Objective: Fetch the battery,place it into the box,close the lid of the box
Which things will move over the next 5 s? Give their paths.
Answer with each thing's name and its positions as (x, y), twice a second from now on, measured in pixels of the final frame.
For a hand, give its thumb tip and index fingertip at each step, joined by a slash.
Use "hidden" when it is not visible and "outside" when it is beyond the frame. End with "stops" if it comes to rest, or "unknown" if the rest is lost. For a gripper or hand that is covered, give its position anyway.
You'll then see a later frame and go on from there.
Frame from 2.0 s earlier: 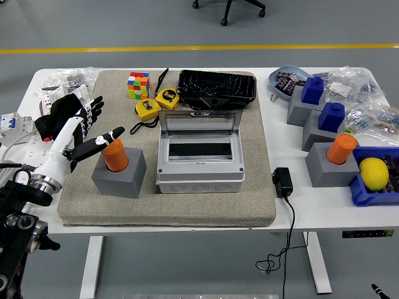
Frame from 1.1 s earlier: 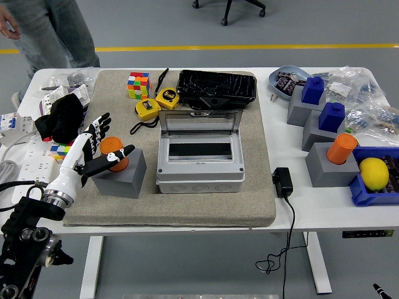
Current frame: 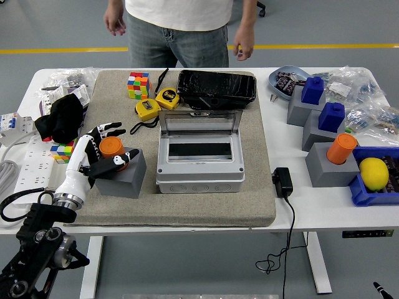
orange cylindrical battery: (114, 154) (113, 154) (110, 156) (108, 154) (105, 156) (100, 142) (130, 130) (183, 139) (206, 144) (203, 140) (202, 140)
left robot hand: (138, 151)/(121, 124) (139, 151)/(124, 131) (140, 151)/(123, 148) (138, 146)/(123, 149) (137, 140)/(119, 145) (134, 125)/(115, 131) (168, 121)/(146, 125) (226, 142)/(202, 135) (248, 149)/(224, 140) (243, 142)/(219, 138) (242, 143)/(217, 140)
human hand on the left: (124, 27)/(122, 34) (161, 29)/(160, 35) (161, 38)/(159, 45) (162, 37)/(160, 44) (159, 38)/(156, 45) (159, 39)/(156, 47) (159, 39)/(156, 47) (158, 31)/(154, 37) (157, 27)/(153, 32) stops
human hand on the right: (235, 54)/(239, 60) (239, 57)/(241, 61) (246, 49)/(247, 54) (243, 55)/(245, 61) (243, 54)/(246, 62) (243, 56)/(247, 61) (222, 54)/(224, 60) (198, 88)/(202, 93) (190, 111)/(201, 117) (192, 109)/(204, 120) (192, 109)/(204, 121)

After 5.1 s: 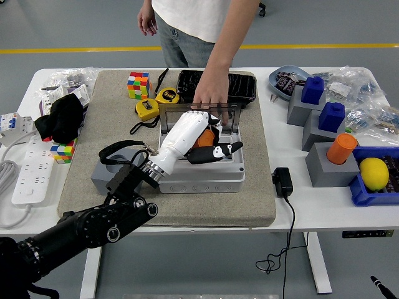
orange cylindrical battery: (203, 141) (203, 152) (202, 156) stops
transparent box lid: (200, 118) (200, 118) (200, 119) (200, 118) (199, 113) (199, 115) (200, 119) (199, 121) (200, 128) (200, 140) (200, 146)
left robot hand: (242, 144)/(218, 140) (243, 150)/(235, 129) (248, 147)/(245, 118) (250, 141)/(244, 108) (240, 144)/(227, 98) (241, 141)/(226, 92) (243, 136)/(227, 85) (233, 138)/(222, 96) (240, 147)/(223, 120) (246, 160)/(226, 137) (221, 140)/(210, 121)
human hand on the left: (156, 29)/(153, 35) (156, 28)/(154, 34) (156, 28)/(153, 34) (156, 28)/(153, 34) (156, 28)/(153, 35) (156, 29)/(153, 35) (156, 29)/(153, 35) (156, 29)/(153, 35) (159, 27)/(156, 33) (158, 18)/(155, 24) (150, 7)/(148, 13)
human hand on the right: (192, 109)/(204, 121) (192, 109)/(204, 121) (193, 108)/(206, 123) (195, 107)/(208, 125) (195, 105)/(208, 123) (195, 106)/(208, 125) (195, 107)/(208, 126) (196, 107)/(208, 125) (195, 104)/(211, 120) (192, 106)/(211, 125) (153, 88)/(166, 96)

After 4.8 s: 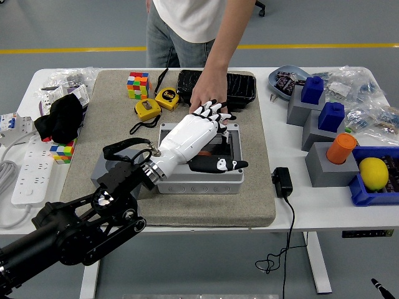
left robot hand: (247, 164)/(228, 141) (181, 102)/(185, 92) (8, 58)/(31, 60) (24, 84)/(12, 77) (1, 82)/(13, 84) (1, 81)/(11, 89) (4, 80)/(19, 95) (3, 79)/(17, 86) (4, 79)/(20, 81) (8, 79)/(27, 84) (10, 79)/(30, 85)
right robot hand: (373, 280)/(398, 298) (372, 282)/(398, 298) (372, 282)/(398, 298) (371, 281)/(398, 298) (371, 282)/(398, 298) (370, 282)/(398, 298) (370, 282)/(398, 298) (370, 280)/(398, 298) (369, 281)/(398, 298) (367, 290)/(398, 298) outside
human hand on the right: (191, 112)/(204, 122) (97, 52)/(108, 56) outside outside outside outside outside outside outside outside outside

